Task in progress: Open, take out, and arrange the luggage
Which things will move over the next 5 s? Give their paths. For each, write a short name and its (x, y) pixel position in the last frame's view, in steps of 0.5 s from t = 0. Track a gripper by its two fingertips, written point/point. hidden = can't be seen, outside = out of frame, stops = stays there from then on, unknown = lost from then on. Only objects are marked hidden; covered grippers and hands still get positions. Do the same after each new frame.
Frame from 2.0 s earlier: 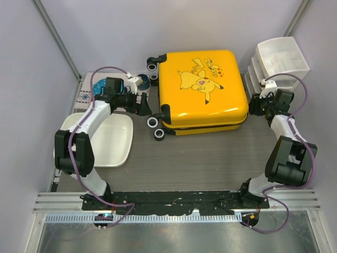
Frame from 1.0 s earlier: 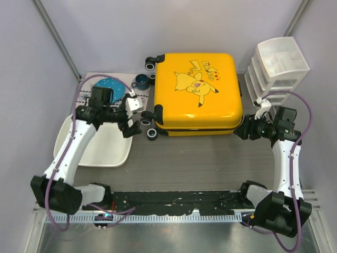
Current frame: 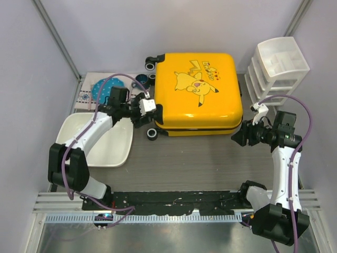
yellow Pikachu suitcase: (195, 95) (198, 94) (200, 92) (201, 91) (200, 89) (196, 80) (193, 75) stops
beige and teal Doraemon towel: hidden hidden (198, 93) (198, 93) (198, 93) (198, 93) (198, 94) (198, 99) (199, 103) (199, 105) (199, 105)
robot's left gripper: (147, 108)/(151, 122) (149, 112)/(150, 121) (155, 99)/(158, 107) (156, 91)/(159, 98) (136, 77)/(147, 84) (145, 103)/(153, 118) (187, 125)/(189, 141) (193, 135)/(193, 136) (193, 149)/(192, 149) (191, 138)/(193, 154) (182, 122)/(188, 140)
robot's right gripper: (232, 137)/(239, 134) (231, 141)/(238, 136) (226, 139)/(234, 131) (210, 124)/(218, 116) (204, 99)/(214, 92) (195, 52)/(207, 44) (192, 42)/(204, 35) (192, 39)/(205, 31) (193, 34)/(208, 26) (201, 21)/(219, 14) (199, 27)/(216, 19)

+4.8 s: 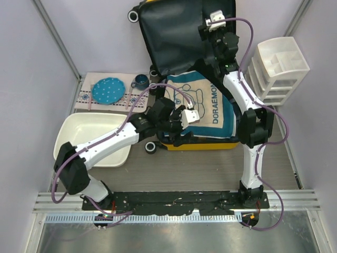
white plastic tub: (94, 140) (94, 140) (94, 140) (94, 140) (101, 138) (112, 132) stops
robot's left gripper: (186, 126)/(190, 142) (153, 104)/(165, 118) (123, 115)/(137, 122) (114, 139)/(123, 142) (134, 134)/(139, 135) (132, 112)/(143, 113) (125, 113)/(137, 112) (124, 112)/(135, 111) (134, 105)/(144, 114) (160, 102)/(163, 118) (167, 105)/(168, 117)
robot's right gripper: (202, 22)/(220, 15) (198, 44)/(214, 34) (207, 88)/(221, 78) (208, 118)/(219, 110) (211, 120)/(222, 112) (193, 124)/(200, 118) (164, 138)/(172, 130) (167, 132)/(170, 130) (186, 114)/(186, 114) (205, 129)/(205, 129) (209, 131)/(209, 131)

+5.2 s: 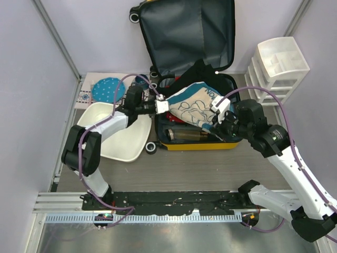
beige and teal Doraemon towel: (199, 108) (169, 96) (137, 86) (114, 88) (110, 105) (111, 119) (111, 127) (111, 131) (111, 134) stops
robot's left gripper: (168, 108)/(168, 108) (140, 69)/(140, 69) (88, 54)/(88, 54) (79, 63)/(79, 63) (70, 98)/(70, 98) (81, 131)/(81, 131) (78, 140)/(78, 140) (75, 145)/(75, 145) (70, 141)/(78, 153) (73, 114)/(87, 126) (148, 106)/(156, 119)
robot's right gripper: (210, 129)/(210, 129) (201, 93)/(201, 93) (156, 66)/(157, 66) (142, 72)/(142, 72) (137, 107)/(137, 107) (139, 146)/(139, 146) (132, 153)/(132, 153) (132, 156)/(132, 156) (128, 165)/(129, 152) (147, 116)/(154, 105) (215, 93)/(227, 90)

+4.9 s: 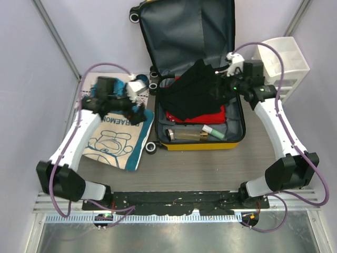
robot's left gripper: (138, 106)/(147, 119) (190, 103)/(199, 113) (188, 104)/(198, 114) (183, 107)/(190, 118) (180, 110)/(183, 116) (180, 112)/(180, 112) (177, 112)/(179, 116) (179, 119)/(182, 132) (183, 114)/(186, 127) (182, 113)/(182, 113) (174, 95)/(174, 95)
robot's right gripper: (209, 93)/(221, 89) (224, 99)/(235, 98) (225, 101)/(236, 98) (225, 102)/(235, 99) (224, 102)/(234, 100) (223, 102)/(234, 100) (223, 103)/(233, 100) (222, 103)/(233, 101) (222, 103)/(233, 100) (222, 103)/(234, 98) (211, 109)/(219, 98)

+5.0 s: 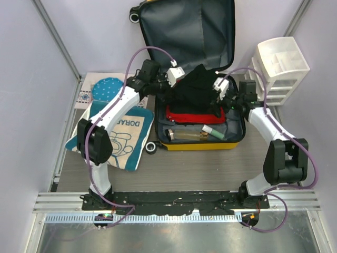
large black garment: (194, 90) (193, 89) (192, 89) (192, 89) (191, 88) (180, 87) (145, 91) (119, 107) (111, 119) (112, 122) (113, 126)
robot's left gripper: (174, 95)/(174, 95) (173, 95)/(173, 95) (172, 93)/(172, 93) (171, 90)/(171, 90) (171, 90)/(171, 90) (161, 76)/(161, 76) (119, 68)/(119, 69) (88, 81)/(88, 81) (81, 94)/(82, 94) (94, 97)/(94, 98) (97, 119)/(97, 119)
robot's right gripper: (208, 111)/(215, 99) (199, 110)/(208, 98) (202, 104)/(212, 93) (198, 109)/(206, 96) (206, 96)/(208, 94) (209, 74)/(209, 74) (170, 89)/(170, 89) (141, 105)/(141, 105) (128, 115)/(128, 115) (136, 107)/(136, 107) (132, 129)/(132, 128)

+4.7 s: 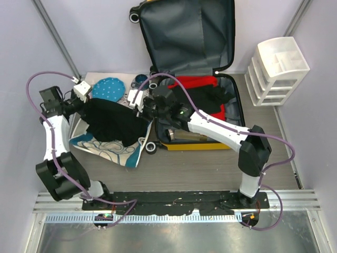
large black garment: (114, 121) (113, 130) stops
small black garment: (197, 100) (197, 100) (197, 100) (197, 100) (197, 100) (197, 100) (197, 100) (197, 100) (195, 98) (179, 94) (136, 102)
robot's left gripper: (94, 103)/(95, 103) (97, 128)/(97, 128) (85, 125)/(90, 137) (115, 104)/(121, 116) (170, 97)/(176, 106) (174, 100)/(181, 107) (171, 107)/(177, 113) (175, 111)/(175, 112) (173, 100)/(173, 100) (152, 82)/(152, 82) (108, 82)/(108, 82)
robot's right gripper: (133, 113)/(133, 113) (129, 140)/(129, 140) (129, 154)/(129, 141) (164, 103)/(170, 92) (213, 103)/(220, 98) (216, 110)/(225, 105) (215, 113)/(222, 110) (218, 111)/(218, 111) (219, 100)/(219, 100) (205, 89)/(205, 89) (157, 96)/(157, 96)

